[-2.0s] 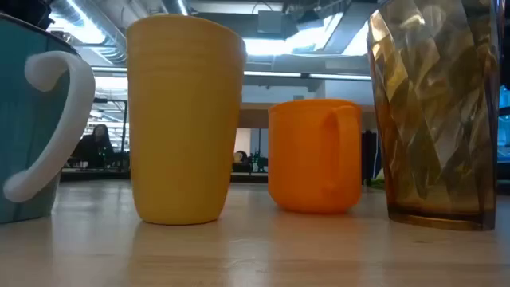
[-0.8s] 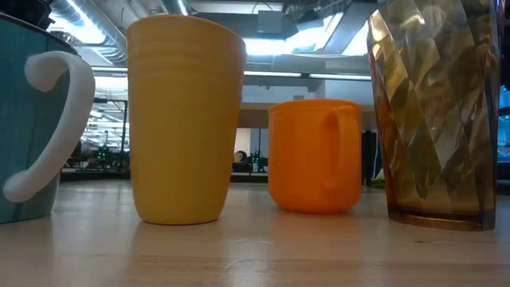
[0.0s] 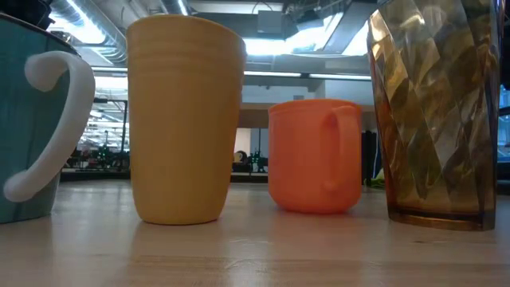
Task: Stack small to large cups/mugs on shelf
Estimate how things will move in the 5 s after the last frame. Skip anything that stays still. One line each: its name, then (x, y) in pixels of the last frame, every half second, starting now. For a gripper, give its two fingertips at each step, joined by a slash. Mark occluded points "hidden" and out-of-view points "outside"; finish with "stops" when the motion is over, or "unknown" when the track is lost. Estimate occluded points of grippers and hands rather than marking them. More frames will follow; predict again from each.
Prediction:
amber faceted tumbler: (437, 105) (437, 105) (437, 105) (437, 105) (437, 105) (437, 105) (438, 105) (442, 105) (447, 105) (452, 104) (442, 95)
robot's right gripper: (485, 30)/(462, 45) (452, 35)/(437, 50) (395, 48)/(394, 59) (397, 1)/(393, 14) outside/(393, 7) (432, 0)/(439, 12) (409, 31)/(439, 47) (445, 27)/(482, 42) (457, 45)/(499, 57) (481, 53)/(487, 55) (437, 3)/(438, 4)

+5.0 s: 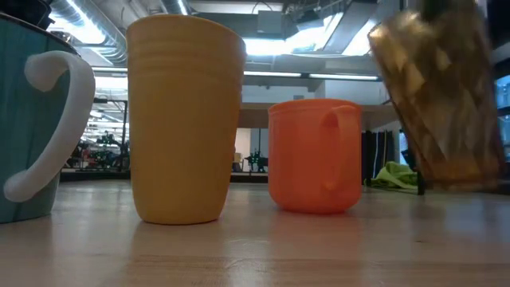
amber faceted tumbler: (442, 95) (388, 77) (387, 88) (408, 102) (413, 127) (382, 159) (364, 169) stops
small orange mug: (315, 156) (315, 156) (315, 156) (315, 156) (307, 156) (292, 155) stops
wooden shelf with black legs: (309, 140) (309, 140) (309, 140) (309, 140) (309, 140) (309, 140) (309, 140) (309, 140) (309, 140) (309, 140) (331, 141)
robot's left gripper: (67, 57)/(54, 51) (67, 57)/(54, 50) (67, 57)/(54, 51) (67, 57)/(54, 51) (67, 57)/(54, 51) (67, 57)/(54, 51) (67, 57)/(54, 51) (67, 57)/(54, 50) (109, 11)/(102, 2) (148, 5)/outside (239, 64)/(238, 58)
robot's right gripper: (437, 3)/(438, 4) (387, 7)/(387, 7) (400, 21)/(400, 21) (416, 23)/(416, 23) (417, 36)/(417, 36) (458, 65)/(468, 68) (349, 77)/(368, 89) (298, 73)/(310, 85) (297, 72)/(310, 85) (307, 25)/(319, 35) outside

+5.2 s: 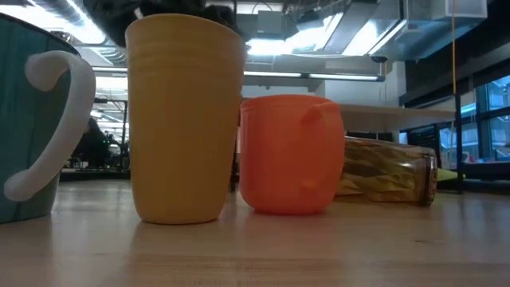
wooden shelf with black legs: (346, 142) (351, 142) (348, 142) (345, 142) (342, 142) (342, 142) (342, 142) (341, 142) (338, 142) (335, 142) (331, 142)
robot's left gripper: (253, 45)/(252, 39) (221, 87)/(221, 87) (185, 101)/(185, 101) (173, 102)/(173, 102) stops
robot's right gripper: outside (350, 4)/(358, 10) (276, 56)/(276, 56) (247, 79)/(247, 79) (230, 85)/(230, 85) (228, 90)/(228, 90) (251, 99)/(251, 99) (238, 90)/(239, 90) (226, 88)/(226, 88) (216, 93)/(216, 94) (215, 89)/(215, 89)

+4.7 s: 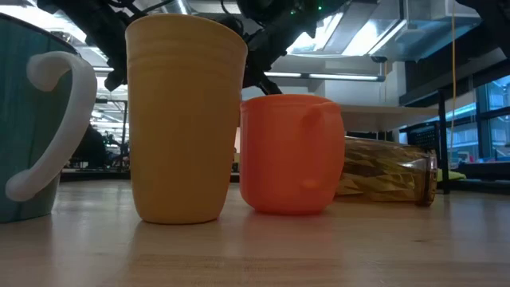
robot's left gripper: (173, 100)/(173, 100) (173, 100)/(173, 100) (177, 91)/(177, 91) (180, 78)/(181, 78) stops
robot's right gripper: (218, 95)/(218, 95) (221, 92)/(221, 92) (309, 84)/(312, 84) (340, 115)/(341, 115) (356, 141)/(357, 141) (360, 136)/(361, 136) (337, 90)/(339, 89) (323, 14)/(326, 16) (326, 7)/(329, 10) (326, 6)/(328, 8) outside

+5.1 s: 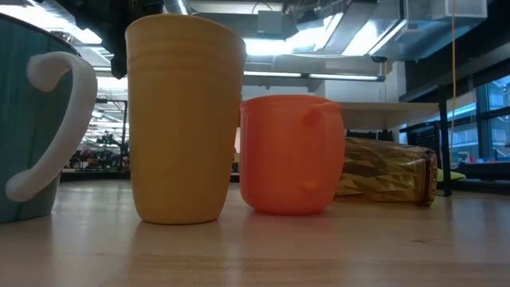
robot's left gripper: (177, 78)/(178, 75) (195, 48)/(195, 46) outside outside (280, 53)/(289, 38) (269, 20)/(278, 11) (305, 62)/(308, 60) (303, 97)/(307, 94) (264, 106)/(265, 106) (262, 131)/(263, 131) (274, 155)/(274, 155)

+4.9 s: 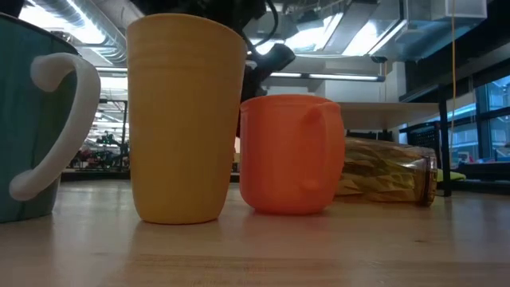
amber faceted tumbler: (364, 169) (364, 169) (364, 169) (371, 169) (374, 167) (371, 154) (356, 137) (347, 126) (342, 128) stops
robot's left gripper: (274, 152)/(274, 152) (284, 157)/(284, 157) (294, 159)/(294, 159) (310, 144)/(310, 144) (309, 145)/(309, 145) (330, 119)/(330, 119) (356, 73)/(356, 73) (355, 65)/(355, 65) (360, 57)/(360, 57) (366, 48)/(366, 48) outside
robot's right gripper: outside outside outside (483, 160)/(484, 160) (470, 177)/(470, 177) (464, 173)/(464, 173) (430, 189)/(431, 189) (429, 195)/(430, 196) (380, 176)/(381, 176) (401, 173)/(407, 178) (395, 17)/(396, 33)

